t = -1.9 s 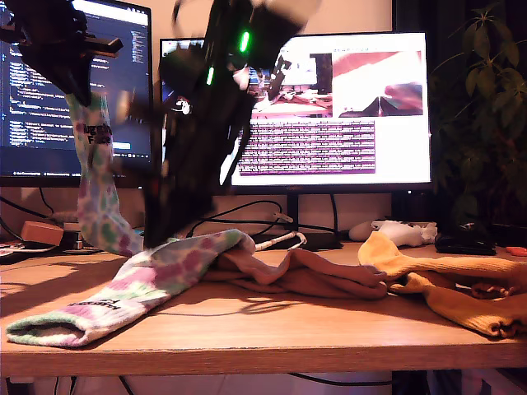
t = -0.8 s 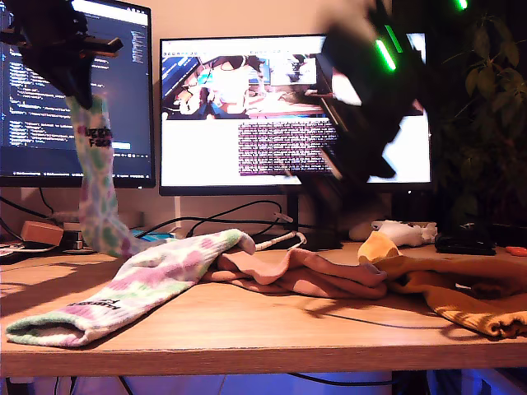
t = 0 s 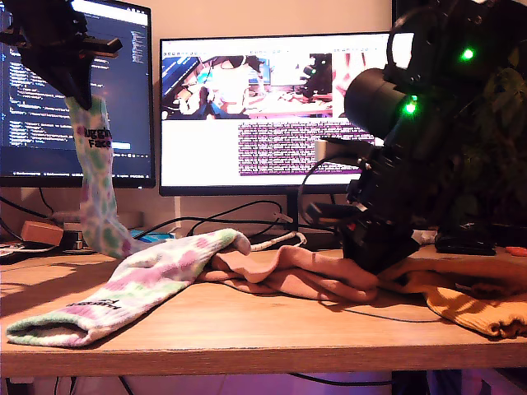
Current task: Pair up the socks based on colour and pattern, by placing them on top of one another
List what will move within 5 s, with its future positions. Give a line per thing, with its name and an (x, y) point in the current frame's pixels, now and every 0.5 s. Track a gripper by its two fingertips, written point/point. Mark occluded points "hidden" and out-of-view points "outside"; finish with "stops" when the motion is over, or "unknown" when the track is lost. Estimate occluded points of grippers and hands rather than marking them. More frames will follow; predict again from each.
tie-dye sock: (135, 289) (136, 289) (135, 290) (134, 290) (134, 290) (135, 290) (137, 290) (178, 281) (211, 277) stops
pair of dusty pink socks: (290, 274) (276, 291) (262, 300) (274, 298) (282, 296) (284, 297) (287, 297) (319, 297) (344, 298) stops
right gripper: (363, 275)/(371, 278) (331, 295)/(339, 297) (309, 312)/(317, 316) (304, 289)/(310, 292) (271, 249)/(276, 252) (253, 245)/(259, 249) (258, 268)/(266, 272) (284, 263)/(293, 267) (312, 263)/(320, 266) (305, 221)/(310, 224) (297, 208)/(302, 210)

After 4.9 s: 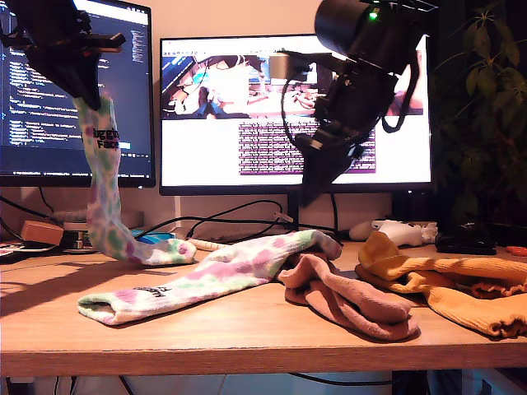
tie-dye sock: (211, 276) (211, 276) (211, 276) (211, 279) (192, 267) (183, 262) (181, 279) (181, 283) (187, 285) (195, 287) (198, 288)
right gripper: (300, 205)/(304, 207) (288, 222)/(293, 224) (278, 238)/(284, 240) (285, 259)/(310, 255) (253, 217)/(265, 215) (233, 200)/(240, 201) (212, 208)/(217, 211) (153, 220)/(159, 224) (156, 254)/(163, 258) (178, 294)/(186, 298) (186, 309)/(195, 312)

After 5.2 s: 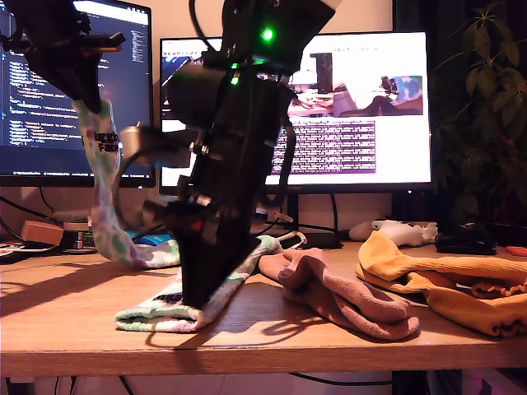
tie-dye sock: (111, 202) (114, 202) (131, 197) (198, 173) (204, 183) (192, 200) (200, 199) (258, 146) (248, 194) (236, 185) (224, 175)
left gripper: (96, 114)/(101, 111) (100, 114)/(105, 111) (124, 100)/(129, 98) (187, 74)/(192, 71) (204, 89)/(209, 85) (201, 109)/(207, 105) (210, 105)/(216, 100) (244, 41)/(250, 36) (233, 117)/(239, 113) (225, 107)/(231, 103) (217, 98)/(224, 94)
right gripper: (186, 308)/(195, 311) (204, 184)/(207, 185) (319, 207)/(325, 210) (334, 217)/(341, 220) (339, 220)/(346, 224) (332, 216)/(339, 221) (323, 213)/(331, 219) (329, 219)/(335, 224) (328, 223)/(336, 229) (325, 222)/(333, 228) (323, 222)/(331, 227)

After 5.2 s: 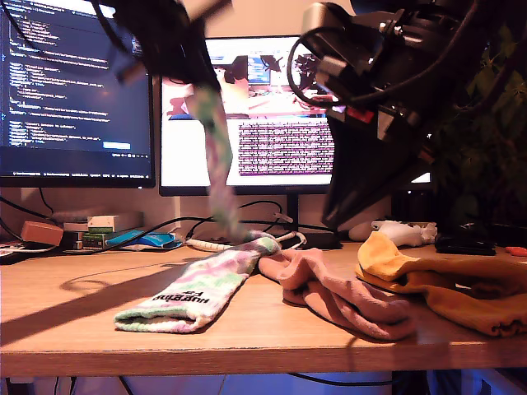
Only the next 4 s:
tie-dye sock: (219, 171) (210, 185) (201, 199) (197, 211) (182, 260) (171, 289) stops
left gripper: (214, 94)/(221, 91) (202, 101)/(209, 97) (190, 108)/(197, 104) (193, 122)/(201, 119) (183, 141)/(212, 129) (196, 127)/(216, 118) (186, 117)/(191, 114) (116, 116)/(120, 114) (73, 116)/(77, 114)
right gripper: (322, 221)/(330, 227) (318, 219)/(326, 225) (314, 216)/(323, 223) (312, 215)/(320, 221) (310, 213)/(318, 220) (305, 161)/(311, 167) (338, 120)/(343, 123) outside outside

